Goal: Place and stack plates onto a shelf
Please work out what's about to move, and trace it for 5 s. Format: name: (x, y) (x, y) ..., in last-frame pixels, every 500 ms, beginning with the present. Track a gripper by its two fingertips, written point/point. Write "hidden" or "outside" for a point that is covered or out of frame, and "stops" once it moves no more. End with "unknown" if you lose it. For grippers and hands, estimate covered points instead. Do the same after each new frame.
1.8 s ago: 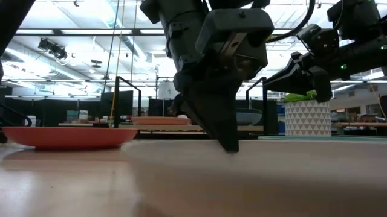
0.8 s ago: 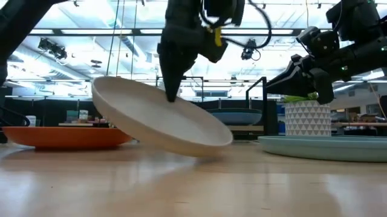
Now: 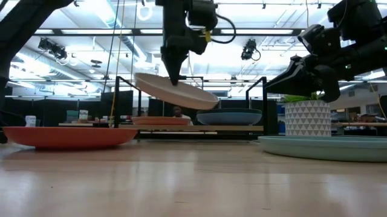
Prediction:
cream plate: (177, 92) (176, 95) (171, 101) (167, 106) (164, 111) (163, 118) stops
robot's left gripper: (174, 86)/(174, 86) (166, 91)/(166, 91) (158, 94)/(158, 94) (154, 98)/(155, 99) (152, 106)/(153, 106) (155, 105)/(158, 106) (188, 101)/(188, 100) (221, 89)/(219, 88) (244, 107)/(240, 108) (259, 124)/(253, 127) (274, 145)/(265, 149)
robot's right gripper: (265, 90)/(264, 87) (266, 91)/(265, 88) (266, 91)/(265, 88) (266, 91)/(265, 88) (266, 91)/(265, 88) (266, 91)/(265, 88) (266, 89)/(264, 87) (265, 88)/(264, 86) (265, 86)/(266, 84) (269, 89)/(271, 86) (271, 89)/(271, 87)

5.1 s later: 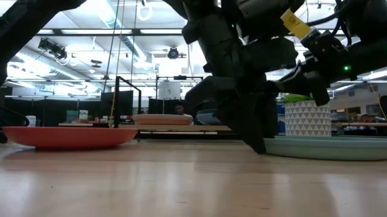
pale green plate: (331, 148) (288, 142) (238, 92) (202, 81) (172, 96) (162, 108) (163, 115) stops
robot's left gripper: (272, 147)/(264, 152) (260, 150)/(259, 150) (220, 76)/(219, 76) (193, 72)/(192, 72) (166, 98)/(166, 98) (166, 113)/(166, 113) (168, 108)/(168, 110) (165, 93)/(166, 91) (184, 97)/(180, 98) (184, 80)/(181, 82) (182, 85)/(181, 85)
robot's right gripper: (271, 89)/(271, 87) (271, 88)/(271, 86) (270, 87)/(271, 85) (270, 87)/(270, 85) (270, 90)/(271, 88) (270, 88)/(270, 87) (270, 88)/(270, 87) (269, 88)/(268, 87) (267, 81)/(265, 81) (284, 98)/(279, 98) (327, 106)/(317, 108)

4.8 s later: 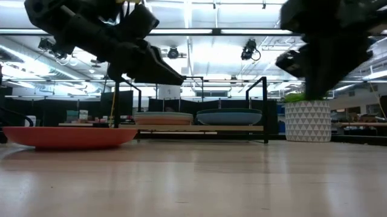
red-orange plate: (70, 137) (70, 137) (70, 137) (70, 137) (77, 136) (130, 117) (180, 89) (201, 94) (222, 89) (226, 100) (229, 107)
robot's left gripper: (184, 81)/(182, 82) (159, 104)/(157, 103) (130, 105)/(131, 103) (112, 129)/(113, 132) (97, 138)/(96, 141) (100, 114)/(100, 114) (154, 87)/(154, 87) (181, 92)/(180, 92) (207, 87)/(206, 87) (211, 102)/(211, 103) (212, 104)/(210, 106)
robot's right gripper: (318, 101)/(311, 103) (337, 105)/(326, 107) (314, 104)/(305, 103) (299, 103)/(291, 102) (299, 103)/(292, 102) (300, 103)/(293, 102) (317, 101)/(310, 101) (317, 80)/(311, 79) (315, 79)/(309, 79) (310, 77)/(306, 77) (310, 76)/(305, 76)

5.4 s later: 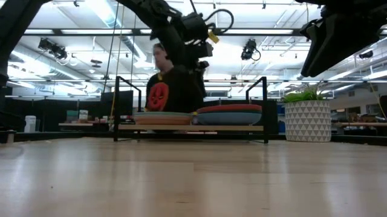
magenta plate: hidden hidden hidden hidden hidden hidden hidden hidden hidden (145, 88) (192, 65)
robot's left gripper: (206, 97)/(203, 99) (174, 90)/(170, 89) (158, 87)/(150, 84) (86, 94)/(73, 90) outside outside outside outside (79, 83)/(78, 83) (135, 81)/(135, 81) (167, 75)/(167, 75)
robot's right gripper: (310, 77)/(305, 77) (306, 77)/(300, 76) (285, 83)/(279, 80) (270, 92)/(264, 89) (259, 90)/(254, 89) (257, 89)/(251, 88) (258, 88)/(252, 88) (257, 88)/(252, 88) (256, 91)/(252, 91) (264, 87)/(260, 85) (279, 88)/(275, 87)

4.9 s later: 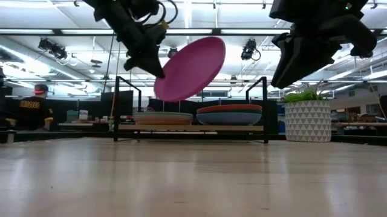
magenta plate: (190, 69) (199, 47) (187, 59) (184, 50) (186, 51) (186, 45) (187, 39) (189, 33) (190, 28) (191, 25) (192, 21)
robot's left gripper: (163, 78)/(163, 78) (174, 61)/(175, 60) (163, 72)/(163, 72) (160, 68)/(161, 68) (160, 68)/(160, 68) (162, 64)/(162, 63) (167, 62)/(167, 60) (172, 50)/(174, 46) (172, 42)/(174, 38) (170, 44)/(173, 37) (171, 40)/(173, 26)
robot's right gripper: (278, 88)/(274, 87) (270, 81)/(267, 79) (242, 44)/(238, 36) (235, 47)/(223, 24) (227, 34)/(216, 9) (218, 38)/(209, 19) (215, 37)/(210, 26) (217, 34)/(213, 25) (220, 29)/(217, 22) (222, 26)/(219, 20) (224, 25)/(221, 18)

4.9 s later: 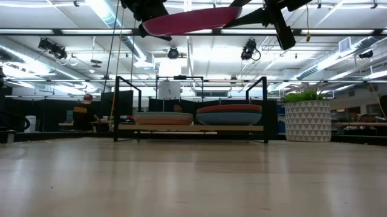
magenta plate: (192, 22) (192, 17) (193, 12) (193, 7) (201, 29) (204, 46) (196, 68) (210, 90) (223, 96) (227, 98) (230, 100)
robot's left gripper: (170, 42)/(173, 30) (170, 36)/(170, 16) (168, 39)/(169, 24) (173, 16)/(172, 3) (169, 6)/outside (153, 22)/(147, 18) (137, 31)/(131, 23) (130, 38)/(123, 30) (131, 36)/(125, 27) stops
robot's right gripper: (224, 25)/(221, 18) (223, 24)/(221, 17) (223, 20)/(221, 13) (228, 32)/(225, 26) (230, 53)/(229, 49) (230, 65)/(229, 63) (220, 81)/(219, 79) (233, 98)/(232, 96) (246, 104)/(245, 102) (250, 106)/(249, 104) (252, 106)/(248, 100)

